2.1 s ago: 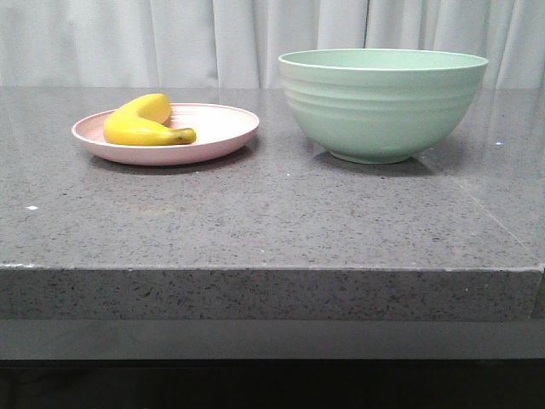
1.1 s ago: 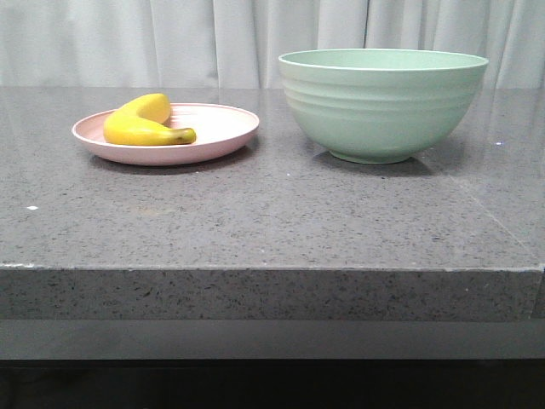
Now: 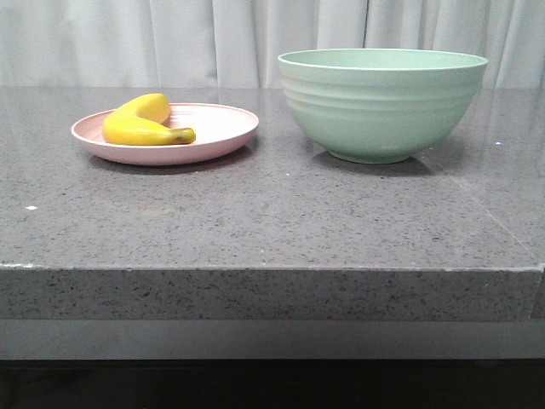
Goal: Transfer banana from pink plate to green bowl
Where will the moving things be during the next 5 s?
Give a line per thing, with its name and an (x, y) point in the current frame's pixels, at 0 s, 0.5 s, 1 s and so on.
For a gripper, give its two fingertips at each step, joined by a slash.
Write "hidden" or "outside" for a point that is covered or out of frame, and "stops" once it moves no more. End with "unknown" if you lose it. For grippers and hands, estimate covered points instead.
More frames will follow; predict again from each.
robot's left gripper: outside outside outside outside outside (48, 37)/(102, 33) (93, 89)/(140, 87) (111, 113)/(155, 112) (111, 113)/(155, 112) (102, 125)/(147, 125) (109, 139)/(139, 138)

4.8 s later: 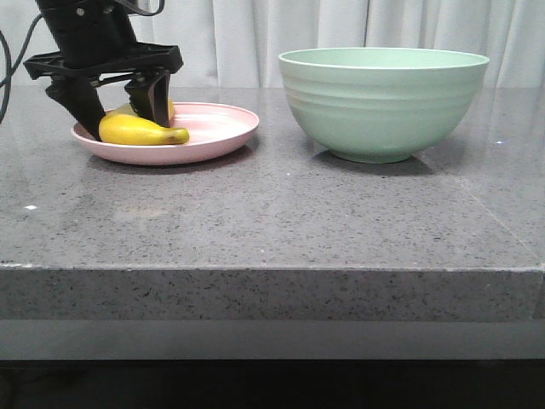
yellow banana: (139, 124) (139, 111) (144, 35) hidden hidden hidden hidden hidden hidden hidden hidden
robot's left gripper: (103, 139)/(145, 138) (109, 127)/(136, 127) (109, 17)/(138, 14) outside outside outside outside outside stops

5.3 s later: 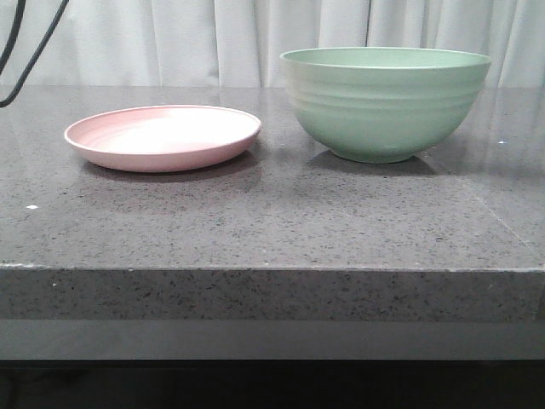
yellow banana: hidden hidden hidden (301, 3) (367, 11) (390, 31) (368, 50) (361, 65) (364, 72) stops

